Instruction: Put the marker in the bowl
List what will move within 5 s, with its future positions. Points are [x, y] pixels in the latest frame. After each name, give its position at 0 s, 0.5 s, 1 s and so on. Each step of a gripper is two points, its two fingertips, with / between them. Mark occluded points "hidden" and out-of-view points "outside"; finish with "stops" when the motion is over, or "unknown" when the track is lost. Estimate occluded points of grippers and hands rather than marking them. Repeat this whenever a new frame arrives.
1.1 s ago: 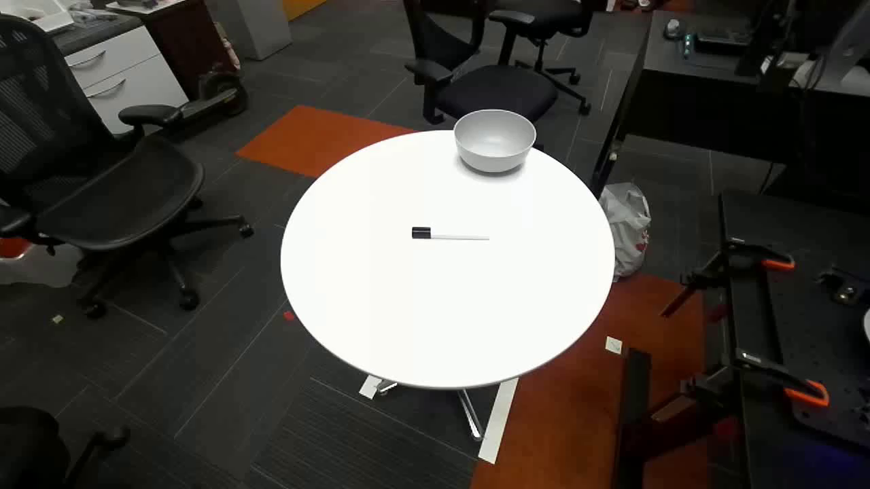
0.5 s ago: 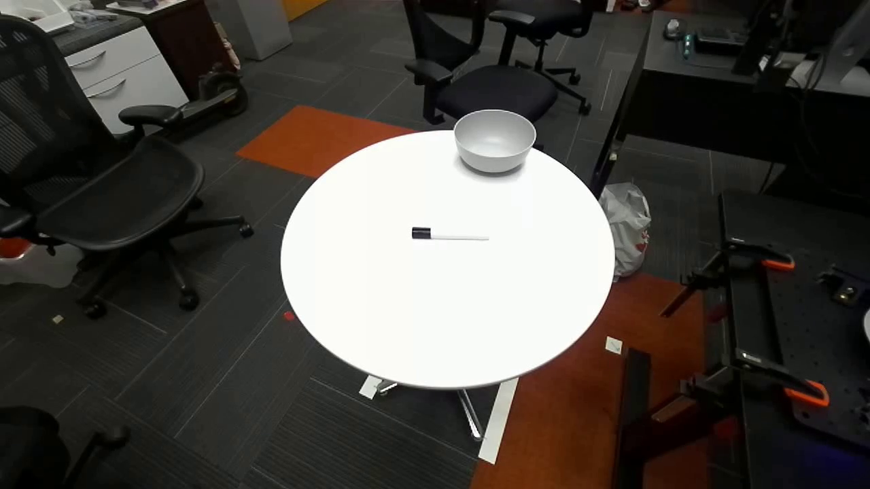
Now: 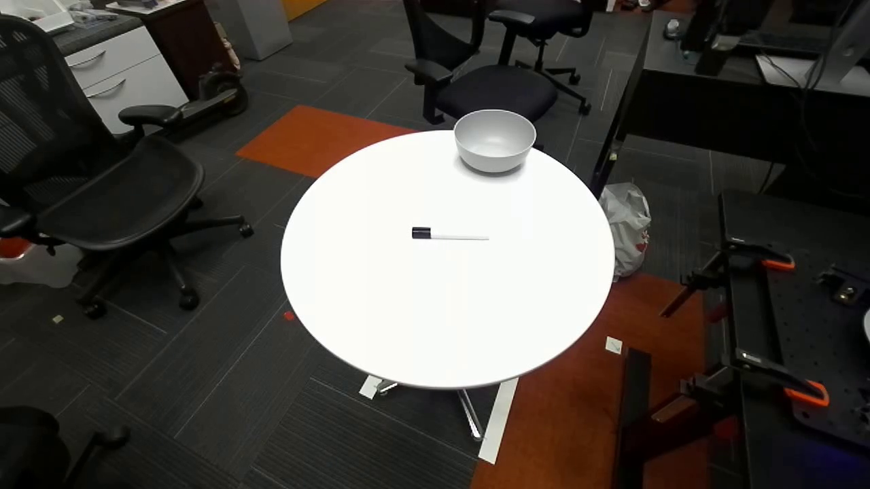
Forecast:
white marker with black cap: [450, 234] [450, 234] [450, 234] [450, 234] [450, 234] [450, 234] [451, 233] [447, 219] [451, 179] [475, 120] [495, 85]
gripper: [688, 49]/[705, 71] [584, 80]/[587, 112] [507, 132]/[506, 168] [461, 166]/[458, 201] [449, 190]/[445, 223] [445, 205]/[442, 237] [444, 220]/[442, 243] [440, 224]/[440, 232] [428, 158]/[427, 166] [460, 74]/[457, 82] [489, 80]/[486, 87]

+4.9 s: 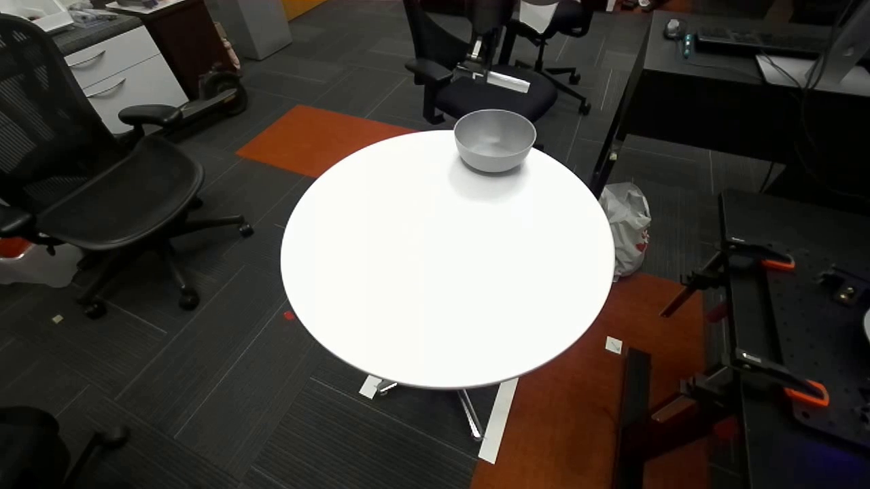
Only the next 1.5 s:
white marker with black cap: [492, 77] [501, 106] [491, 148] [491, 148]
gripper: [484, 73]/[481, 81] [494, 99]/[491, 106] [497, 99]/[486, 119] [500, 92]/[484, 122]

